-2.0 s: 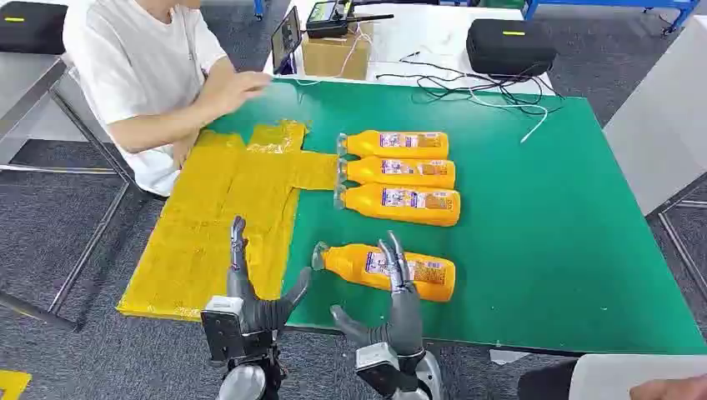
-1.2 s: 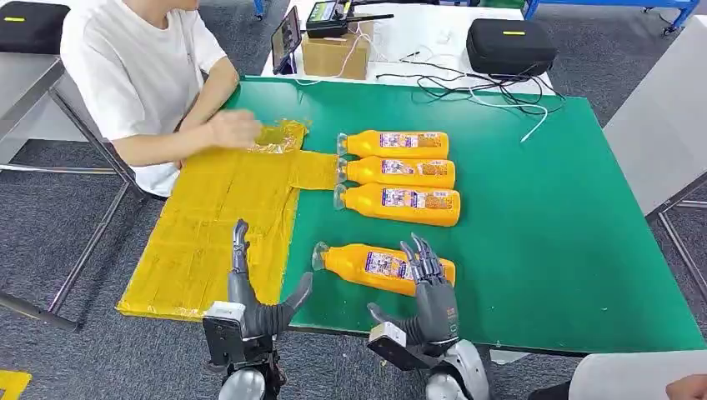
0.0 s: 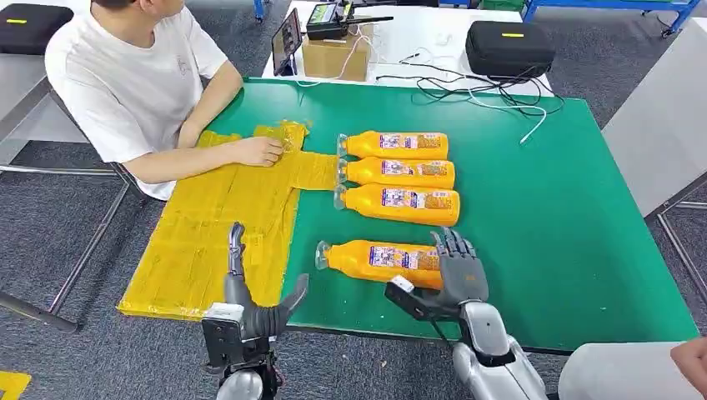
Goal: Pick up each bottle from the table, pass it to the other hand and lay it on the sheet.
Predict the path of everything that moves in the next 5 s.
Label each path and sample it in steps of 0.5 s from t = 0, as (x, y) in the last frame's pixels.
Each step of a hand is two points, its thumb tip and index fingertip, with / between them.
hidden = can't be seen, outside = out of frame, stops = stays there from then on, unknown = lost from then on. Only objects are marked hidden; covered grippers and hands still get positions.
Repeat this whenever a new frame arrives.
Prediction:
orange detergent bottle: (389, 263) (390, 246) (392, 240) (400, 230) (419, 218) (337, 242) (261, 283) (256, 277) (256, 252) (258, 214) (259, 224)
left robot hand: (305, 275)/(239, 223) (305, 271)/(240, 221) (307, 267)/(242, 217) (313, 271)/(251, 219) (321, 276)/(271, 221) (324, 289)/(290, 232) (319, 297)/(284, 236) (304, 298)/(276, 246) (290, 278)/(256, 229) (275, 243)/(229, 194) (259, 250)/(247, 200)
right robot hand: (414, 290)/(433, 232) (414, 274)/(428, 229) (416, 265)/(429, 225) (406, 267)/(428, 227) (401, 263)/(444, 230) (355, 285)/(371, 235) (327, 322)/(304, 258) (317, 327)/(295, 258) (322, 334)/(309, 264) (337, 345)/(338, 273) (339, 344)/(338, 273)
human hand (seated man) on the left: (272, 140)/(284, 147) (272, 141)/(284, 148) (271, 141)/(283, 149) (271, 140)/(283, 147) (271, 139)/(283, 146) (270, 139)/(283, 146) (269, 139)/(282, 146) (269, 139)/(281, 146) (268, 139)/(281, 146) (268, 139)/(281, 146) (293, 136)/(308, 140)
human hand with red bracelet: (686, 345)/(671, 352) (678, 320)/(659, 329) (690, 303)/(675, 313) outside outside outside outside outside outside (576, 200)/(514, 208) (566, 212)/(501, 227)

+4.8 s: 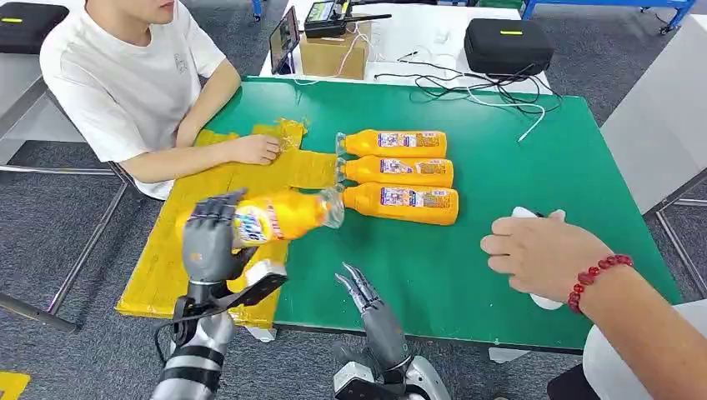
orange detergent bottle: (256, 220) (264, 230) (277, 229) (286, 229) (287, 232) (242, 189) (233, 158) (233, 154) (233, 154) (234, 150) (235, 146)
orange detergent bottle: (400, 203) (400, 203) (409, 213) (413, 262) (411, 275) (408, 274) (407, 270) (405, 265) (400, 246) (386, 233) (385, 218)
left robot hand: (254, 250)/(243, 191) (265, 250)/(253, 212) (280, 233)/(270, 201) (295, 236)/(293, 204) (281, 209)/(231, 166) (235, 208)/(151, 170) (228, 216)/(137, 180) (237, 219)/(148, 180) (251, 221)/(171, 178) (282, 230)/(209, 184) (318, 246)/(253, 192)
right robot hand: (339, 347)/(337, 274) (338, 340)/(340, 271) (344, 338)/(344, 272) (349, 338)/(347, 271) (342, 356)/(344, 278) (401, 328)/(398, 267) (426, 302)/(423, 242) (422, 292)/(425, 231) (418, 271)/(425, 226) (404, 266)/(418, 219) (395, 260)/(422, 210)
human hand (seated man) on the left: (268, 138)/(281, 145) (329, 134)/(350, 134) (384, 171)/(405, 188) (394, 232)/(413, 248) (326, 219)/(350, 217) (223, 171)/(241, 185) (204, 145)/(221, 161) (204, 142)/(223, 157) (207, 146)/(225, 160) (208, 142)/(226, 155) (209, 137)/(226, 149)
human hand (seated man) on the right: (176, 140)/(181, 154) outside outside outside (175, 141)/(181, 157) (154, 101)/(149, 116) (165, 28)/(163, 21) (181, 11)/(179, 0) (205, 7)/(200, 0) (203, 9)/(200, 1) (192, 18)/(190, 11)
human hand with red bracelet: (559, 213)/(496, 224) (576, 210)/(508, 231) (624, 201)/(545, 208) (687, 131)/(625, 178) outside outside outside outside outside outside outside

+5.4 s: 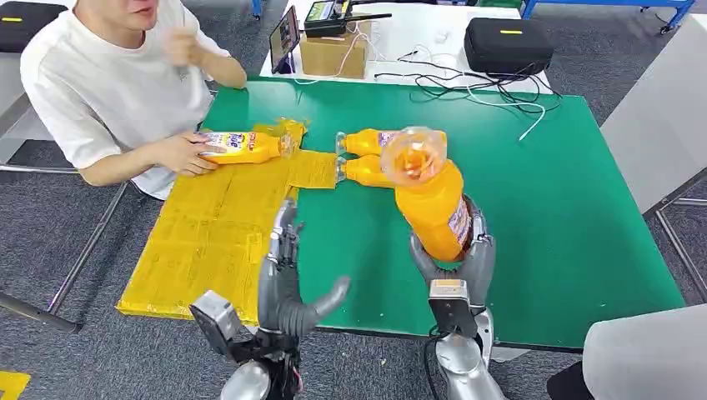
orange detergent bottle: (431, 199) (345, 240) (287, 265) (280, 266) (280, 271) (281, 276) (291, 251) (256, 233) (239, 239) (247, 240) (253, 238)
orange detergent bottle: (398, 172) (398, 172) (398, 172) (398, 172) (398, 172) (398, 172) (398, 172) (398, 172) (403, 177) (406, 221) (397, 274)
left robot hand: (347, 280)/(291, 201) (348, 290)/(300, 207) (344, 290)/(299, 206) (333, 290)/(298, 208) (324, 300)/(294, 223) (316, 313)/(289, 241) (316, 277)/(266, 230) (272, 257)/(244, 208) (256, 262)/(248, 210) (264, 257)/(253, 213) (267, 246)/(259, 208)
right robot hand: (413, 236)/(465, 198) (366, 286)/(381, 224) (335, 313)/(323, 241) (325, 317)/(314, 241) (321, 326)/(310, 241) (318, 335)/(307, 242) (336, 328)/(346, 252) (371, 314)/(375, 246) (377, 304)/(380, 239) (376, 297)/(379, 236) (377, 295)/(381, 235)
human hand (seated man) on the left: (209, 137)/(226, 149) (207, 137)/(226, 149) (207, 136)/(226, 149) (207, 136)/(226, 148) (207, 135)/(226, 148) (208, 135)/(226, 148) (204, 133)/(219, 145) (234, 127)/(246, 134) (331, 135)/(350, 144) (392, 194)/(403, 217) (371, 190)/(378, 208)
human hand (seated man) on the right: (172, 39)/(167, 44) (170, 99)/(170, 110) (168, 135)/(171, 149) (168, 135)/(171, 149) (168, 135)/(172, 149) (169, 135)/(172, 149) (170, 133)/(173, 148) (171, 133)/(175, 147) outside outside outside
human hand with red bracelet: outside outside outside outside outside outside (686, 245)/(649, 264) (627, 208)/(564, 225) (574, 203)/(517, 227) (571, 201)/(511, 232) (585, 203)/(519, 232)

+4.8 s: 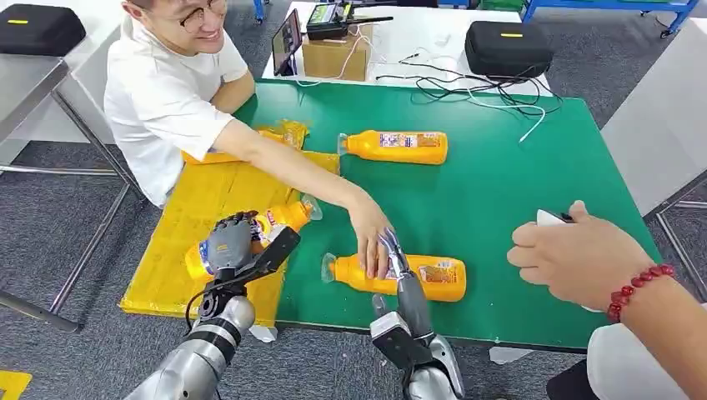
orange detergent bottle: (251, 238) (256, 240) (254, 239) (234, 203) (227, 180) (225, 170) stops
orange detergent bottle: (398, 275) (397, 273) (397, 273) (397, 273) (396, 271) (393, 267) (389, 259) (396, 242) (419, 212) (358, 235) (287, 270)
left robot hand: (265, 249)/(254, 211) (271, 243)/(266, 202) (291, 234)/(257, 188) (268, 219)/(203, 183) (309, 247)/(249, 201) (350, 276)/(301, 217) (360, 286)/(316, 223) (353, 285)/(309, 222) (331, 276)/(281, 209) (331, 290)/(281, 222) (331, 297)/(285, 222)
right robot hand: (376, 296)/(380, 235) (380, 294)/(383, 235) (384, 297)/(391, 236) (384, 314)/(398, 252) (412, 307)/(421, 245) (430, 295)/(434, 233) (423, 285)/(429, 231) (427, 272)/(438, 228) (436, 254)/(466, 211) (391, 275)/(410, 222) (338, 309)/(335, 244)
human hand (seated man) on the left: (386, 248)/(383, 276) (349, 104)/(370, 105) (197, 218)/(209, 246) (175, 190)/(179, 214) (164, 160)/(178, 186) (153, 140)/(177, 173) (158, 134)/(180, 165) (159, 130)/(172, 141) (137, 99)/(141, 92) (129, 138)/(136, 137) (123, 171)/(135, 175)
human hand (seated man) on the right: outside outside (145, 114)/(139, 128) (177, 78)/(167, 96) (171, 114)/(180, 128) (164, 147)/(183, 158) (168, 145)/(180, 158) (158, 139)/(169, 154) (137, 128)/(138, 150) (137, 141)/(136, 165) (141, 152)/(136, 173)
human hand with red bracelet: (579, 202)/(516, 233) (593, 204)/(525, 231) (684, 135)/(609, 184) outside outside outside outside outside outside outside outside

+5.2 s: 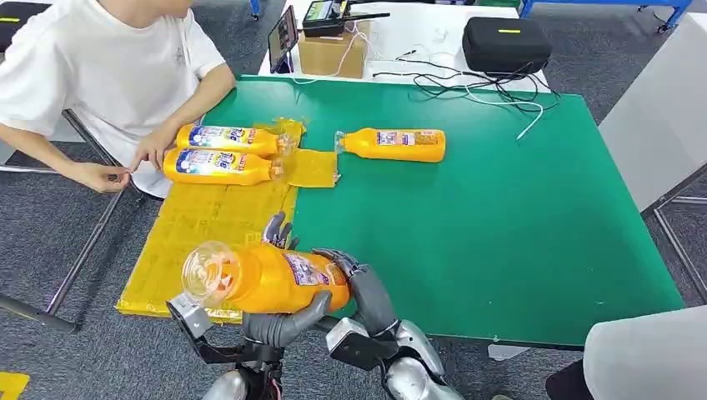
orange detergent bottle: (271, 278) (263, 275) (286, 275) (267, 256) (236, 233) (230, 238) (235, 237) (235, 231) (224, 213) (213, 193) (213, 193)
orange detergent bottle: (394, 145) (394, 145) (394, 145) (394, 145) (394, 145) (402, 221) (397, 254) (391, 267) (391, 269) (390, 267) (387, 262)
left robot hand: (327, 294)/(282, 213) (314, 293)/(290, 234) (326, 305)/(302, 246) (294, 286)/(277, 228) (249, 257)/(243, 204) (247, 250)/(232, 211) (261, 233)/(249, 203) (262, 210)/(242, 179) (250, 202)/(223, 167) (267, 219)/(238, 186) (306, 229)/(243, 182)
right robot hand: (324, 319)/(315, 251) (313, 320)/(304, 248) (320, 328)/(312, 248) (358, 310)/(358, 242) (403, 284)/(411, 233) (397, 276)/(403, 226) (397, 273)/(403, 225) (389, 278)/(400, 225) (395, 289)/(412, 229) (422, 291)/(432, 232) (420, 287)/(421, 229)
human hand (seated man) on the left: (118, 170)/(130, 171) (119, 172)/(130, 175) (120, 174)/(131, 179) (224, 149)/(239, 149) (353, 116)/(374, 109) (388, 189)/(403, 199) (320, 151)/(335, 154) (235, 155)/(249, 162) (183, 204)/(192, 230) (167, 175)/(175, 197) (150, 168)/(159, 173)
human hand (seated man) on the right: (139, 151)/(131, 170) (139, 152)/(131, 172) (141, 152)/(139, 173) outside outside outside outside outside (154, 130)/(157, 149) (160, 140)/(165, 158) (152, 148)/(155, 165)
human hand with red bracelet: outside outside (703, 280)/(686, 299) (635, 238)/(605, 254) (551, 187)/(504, 198) (549, 197)/(491, 215) (630, 151)/(538, 168) (690, 116)/(574, 131) outside outside (698, 156)/(658, 138)

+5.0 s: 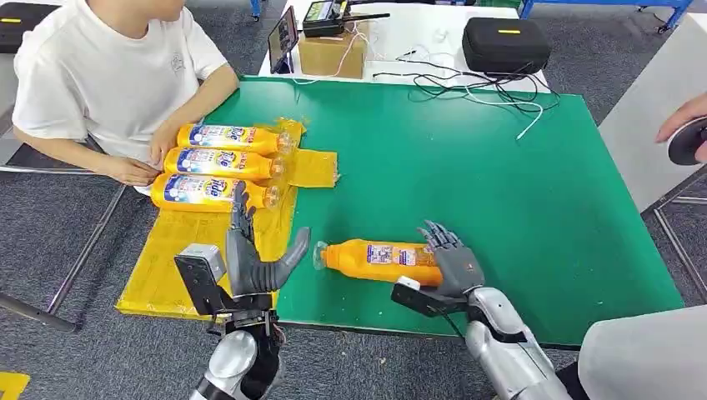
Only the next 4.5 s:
orange detergent bottle: (387, 262) (373, 250) (388, 241) (404, 233) (419, 224) (363, 256) (316, 283) (304, 275) (289, 255) (274, 235)
left robot hand: (306, 229)/(243, 182) (304, 208)/(242, 159) (306, 226)/(245, 171) (308, 245)/(249, 183) (310, 263)/(252, 194) (330, 295)/(292, 215) (344, 316)/(330, 236) (329, 305)/(319, 233) (306, 284)/(294, 218) (283, 263)/(268, 203)
right robot hand: (420, 287)/(421, 229) (403, 270)/(403, 223) (405, 271)/(419, 226) (406, 273)/(435, 229) (408, 275)/(451, 232) (375, 306)/(402, 250) (342, 333)/(352, 266) (354, 324)/(361, 258) (384, 301)/(388, 240) (414, 278)/(415, 221)
human hand with red bracelet: (698, 156)/(658, 138) (685, 177)/(657, 151) outside outside outside outside outside outside outside (598, 213)/(544, 230)

